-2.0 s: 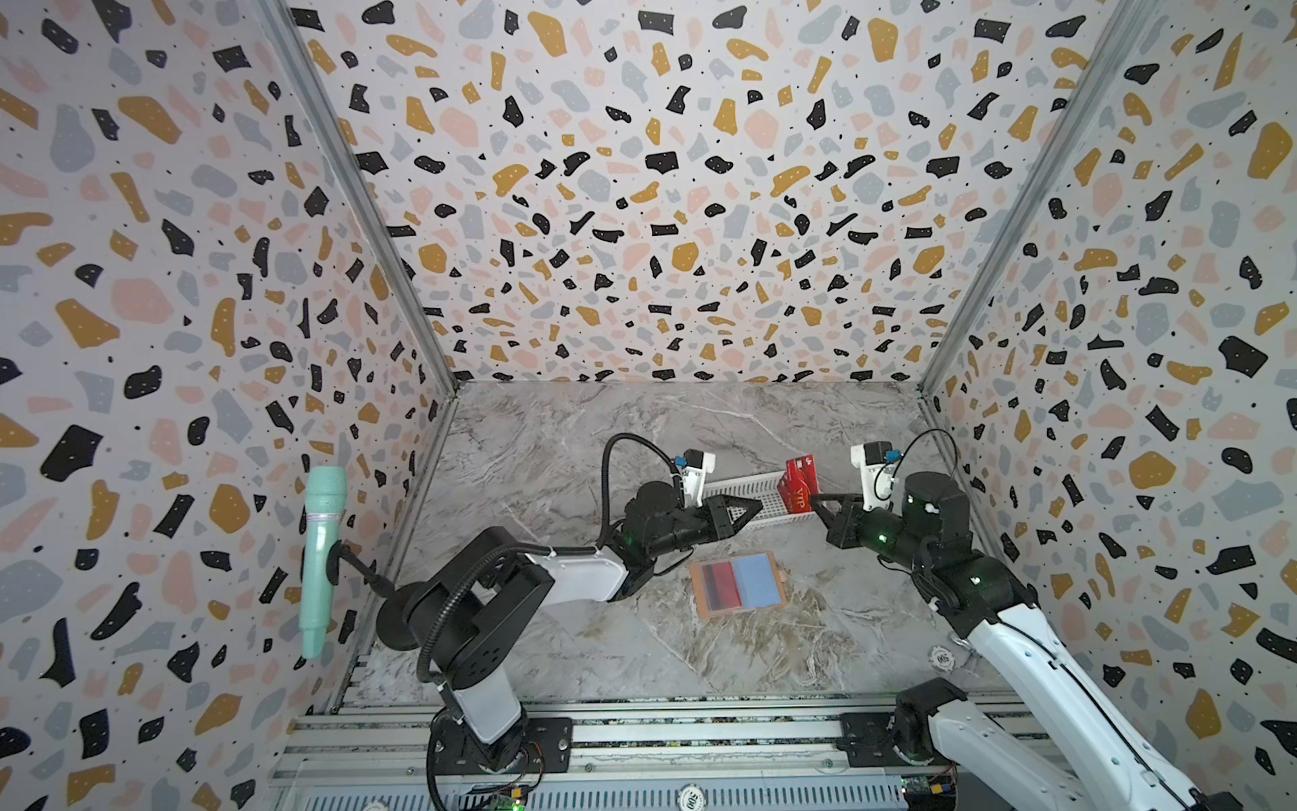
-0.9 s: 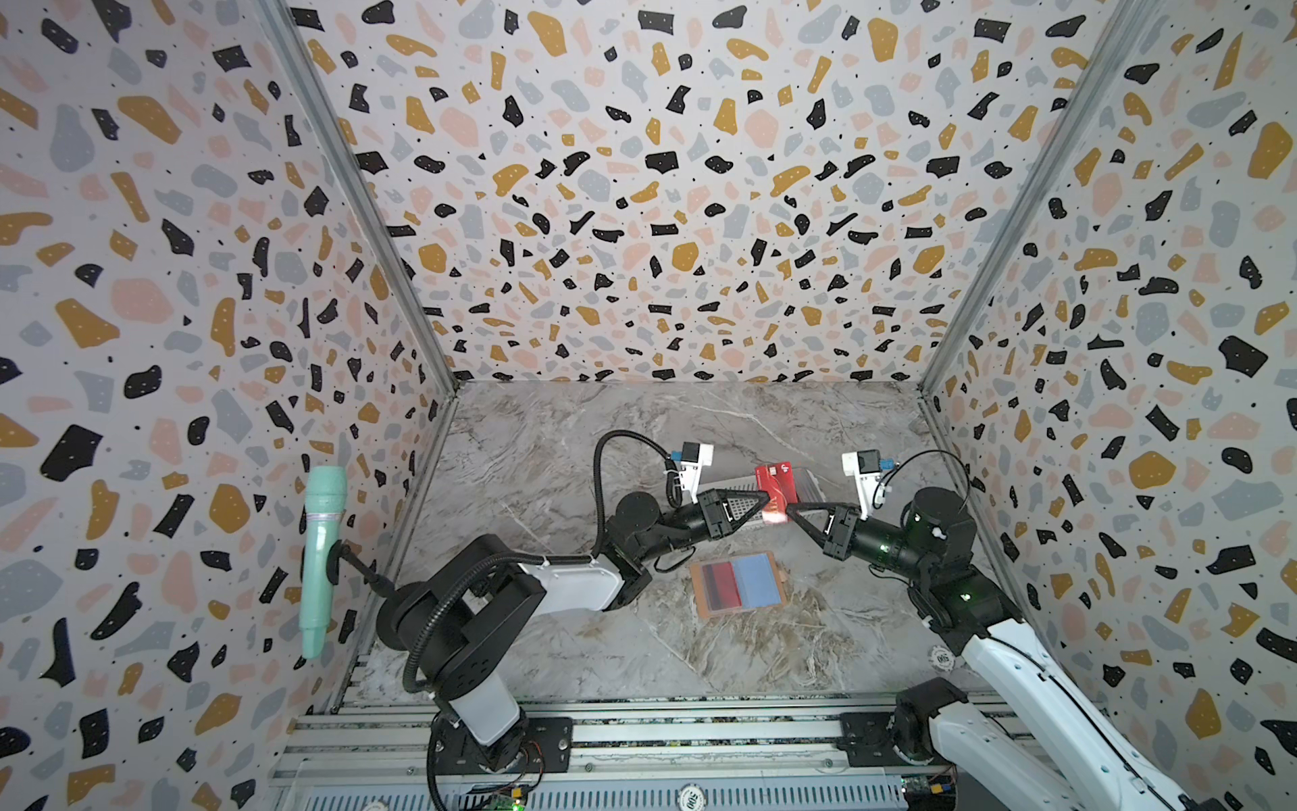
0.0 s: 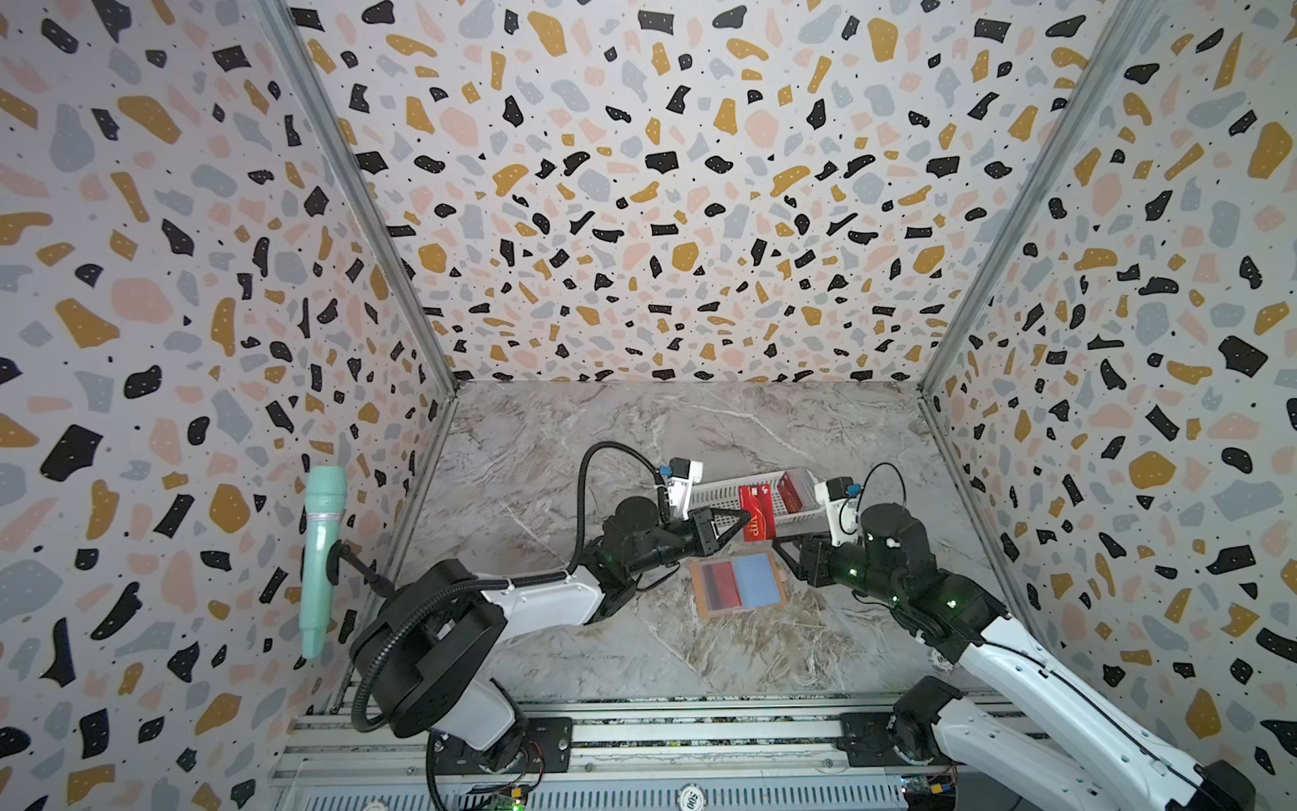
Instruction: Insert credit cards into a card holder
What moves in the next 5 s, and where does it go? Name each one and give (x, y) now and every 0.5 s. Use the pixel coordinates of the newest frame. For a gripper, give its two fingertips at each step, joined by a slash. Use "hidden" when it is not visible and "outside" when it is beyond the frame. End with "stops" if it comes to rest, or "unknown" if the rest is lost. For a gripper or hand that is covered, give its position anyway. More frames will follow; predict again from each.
red credit card: (758, 513) (738, 543) (734, 554) (729, 570) stops
robot's left gripper: (748, 517)/(748, 517) (730, 547)/(730, 547) (727, 558)/(727, 558) (720, 573)/(720, 573) (719, 585)/(719, 585) stops
robot's right gripper: (773, 542)/(792, 541) (763, 582)/(784, 579) (764, 606)/(783, 603) (766, 615)/(783, 613) (780, 595)/(794, 597) stops

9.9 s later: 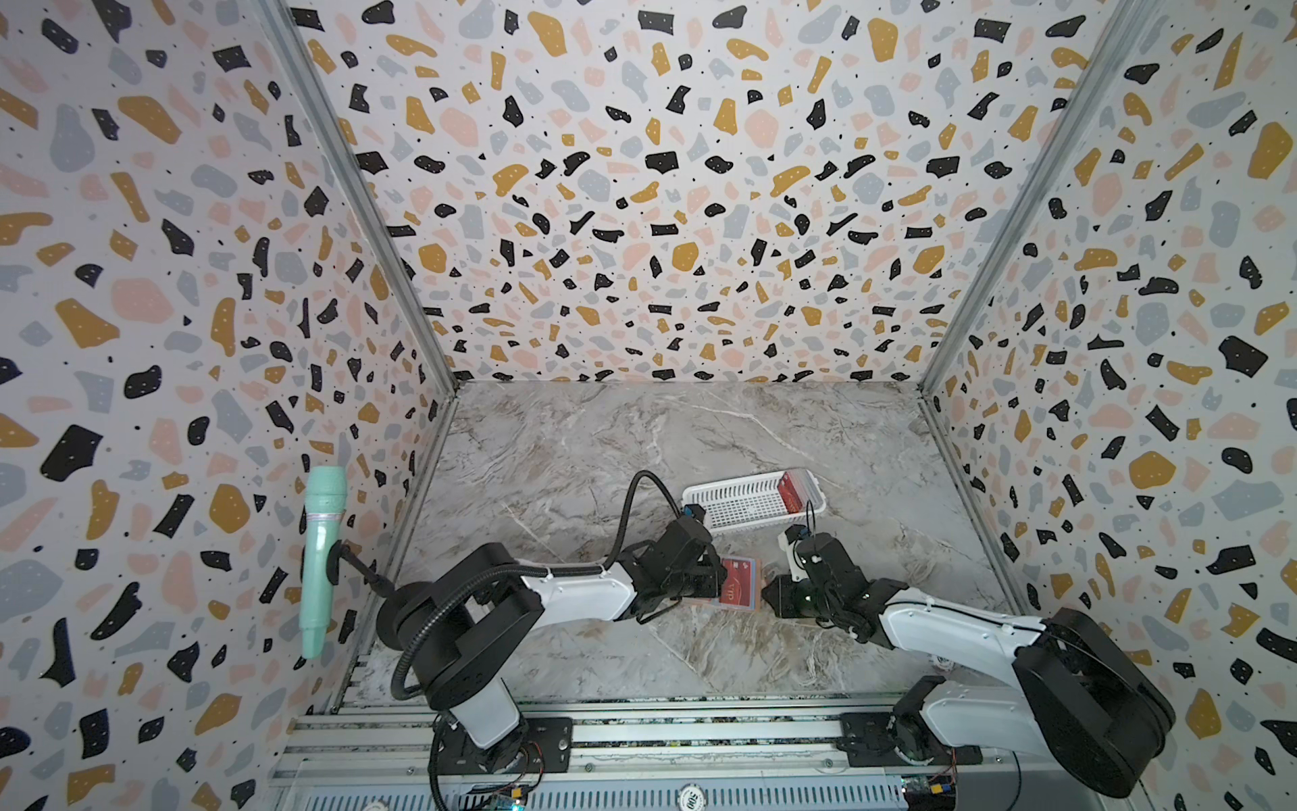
red credit card: (736, 582) (740, 574) (736, 574) (738, 572) (738, 572) (738, 572) (738, 572) (737, 572) (728, 574) (712, 581) (707, 584)
robot's left gripper: (718, 573)/(726, 574) (722, 564)/(730, 564) (714, 577)/(721, 577) (720, 572)/(727, 573) (721, 575)/(725, 575) (722, 575)/(723, 575) (723, 574)/(723, 574) (724, 574)/(724, 574) (724, 567)/(727, 567) (691, 542)/(700, 541) (690, 543)/(701, 542)
robot's right gripper: (763, 593)/(771, 593) (766, 563)/(773, 563) (765, 574)/(772, 574) (760, 578)/(766, 577) (758, 576)/(766, 576) (751, 574)/(760, 573) (747, 577)/(757, 576) (744, 573)/(751, 572) (739, 571)/(746, 570) (718, 576)/(728, 573) (714, 568)/(728, 564)

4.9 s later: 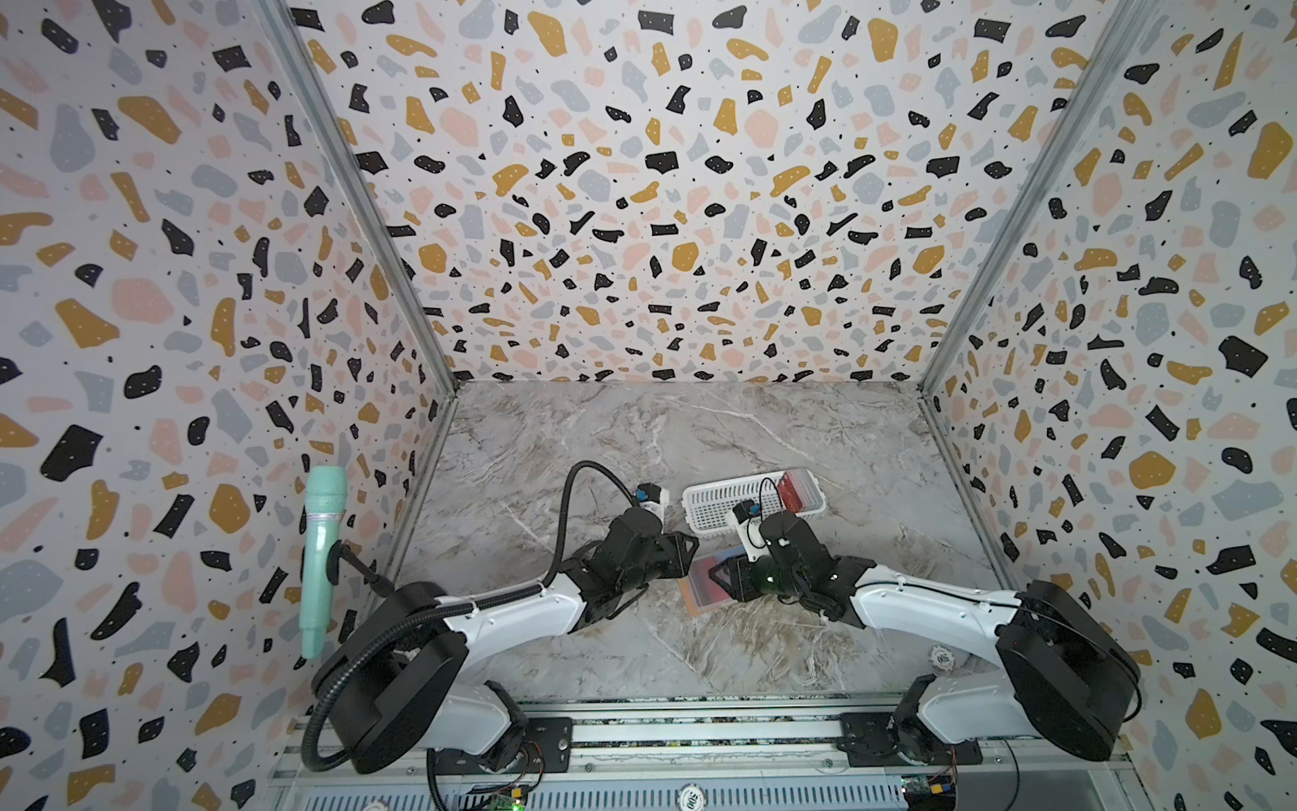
red credit card: (790, 493) (790, 493) (790, 493) (790, 493) (778, 495) (751, 501) (738, 507) stops
white plastic basket: (752, 501) (752, 501) (752, 501) (751, 501) (740, 501) (715, 505) (701, 511) stops
stack of red cards: (792, 493) (792, 493) (792, 493) (792, 493) (780, 495) (753, 501) (740, 507) stops
robot's left gripper: (685, 543)/(697, 542) (701, 538)/(713, 537) (716, 532)/(728, 531) (716, 532)/(728, 532) (716, 530)/(727, 530) (715, 533)/(725, 533) (716, 525)/(726, 525) stops
robot's right gripper: (710, 573)/(723, 569) (761, 509)/(783, 507) (787, 478)/(827, 478) (783, 495)/(817, 495) (776, 497)/(803, 496) (745, 515)/(773, 510) (734, 523)/(761, 516) (735, 525)/(763, 518) (736, 515)/(772, 509) stops

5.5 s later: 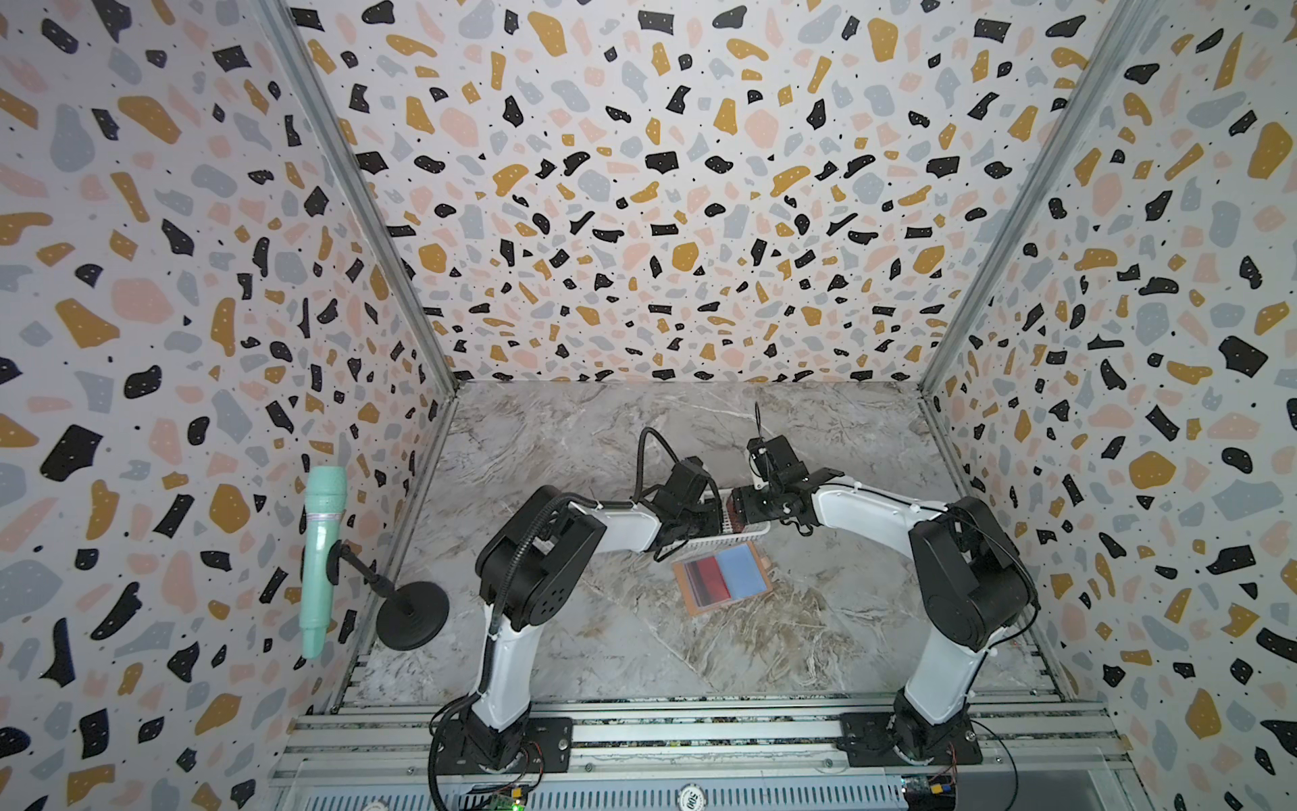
red credit card: (736, 511) (737, 510) (739, 509) (740, 509) (740, 509) (747, 504) (759, 496) (771, 488) (774, 487) (768, 492) (760, 500)
robot's left gripper: (719, 520)/(720, 519) (723, 518)/(732, 516) (727, 519)/(737, 518) (728, 519)/(738, 517) (729, 518)/(739, 517) (729, 518)/(739, 517) (727, 518)/(737, 516) (715, 510)/(728, 508) (718, 507)/(729, 504) (736, 511)/(743, 509) (741, 507)/(745, 506)
robot's right gripper: (736, 506)/(769, 500) (737, 503)/(770, 498) (737, 504)/(770, 498) (741, 496)/(761, 492) (741, 498)/(750, 496) (741, 503)/(746, 502) (743, 502)/(744, 502) (765, 488)/(766, 488) (787, 487)/(788, 487) (779, 489)/(779, 489) (773, 495)/(773, 495)

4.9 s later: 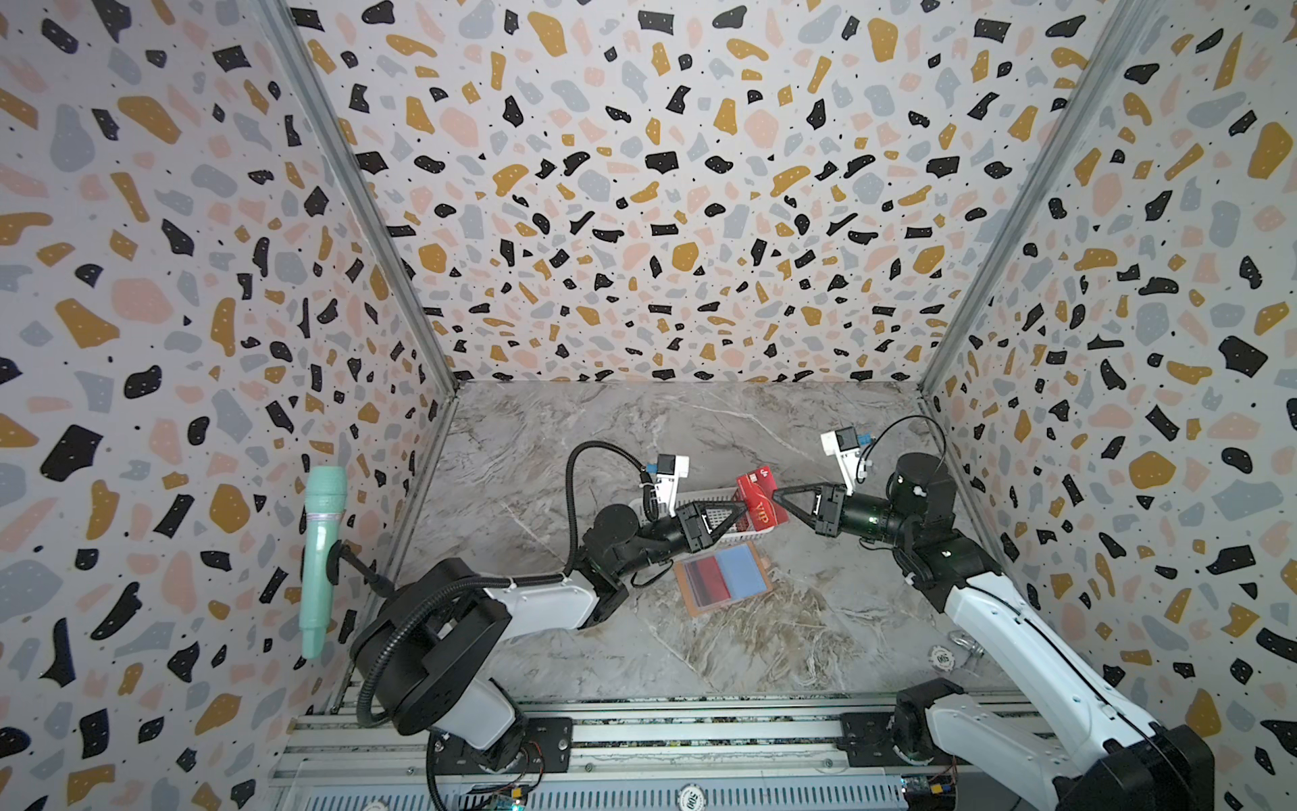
red credit card: (760, 499) (760, 505) (753, 513) (726, 538) (721, 553) (715, 567) (712, 576) stops
robot's left gripper: (740, 507)/(745, 506) (748, 510)/(750, 510) (747, 512)/(747, 512) (712, 548)/(712, 548) (706, 565)/(706, 565) (711, 575)/(711, 575) (708, 580)/(708, 580) (705, 580)/(705, 580) (708, 580)/(708, 580) stops
robot's right gripper: (774, 494)/(774, 494) (770, 501)/(771, 501) (769, 506)/(773, 506) (760, 542)/(768, 541) (765, 578)/(774, 577) stops

